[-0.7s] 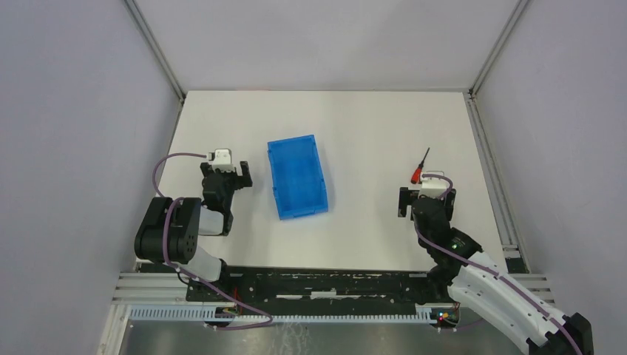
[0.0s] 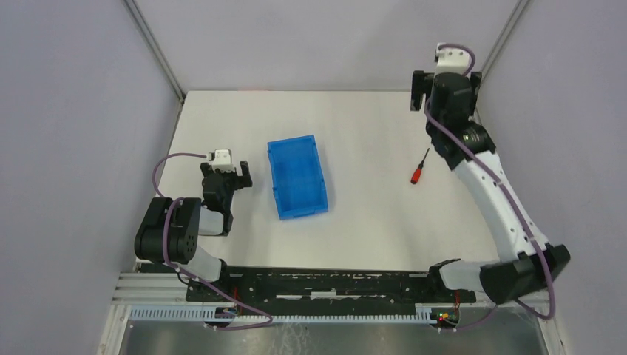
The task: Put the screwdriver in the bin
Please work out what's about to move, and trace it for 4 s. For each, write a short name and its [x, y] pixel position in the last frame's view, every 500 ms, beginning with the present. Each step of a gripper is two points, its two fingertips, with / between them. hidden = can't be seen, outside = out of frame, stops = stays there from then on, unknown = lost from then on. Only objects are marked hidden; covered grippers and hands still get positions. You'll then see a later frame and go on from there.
red-handled screwdriver: [420, 167] [420, 167] [427, 136] [390, 119] [321, 146] [300, 184] stops
right gripper: [417, 74]/[476, 75] [411, 148]/[441, 150] [420, 140]/[435, 142] [388, 127]/[397, 127] [323, 156]/[331, 153] [301, 192]/[309, 188] [302, 196]/[310, 192] [311, 171]/[328, 166] [375, 166]/[393, 164]

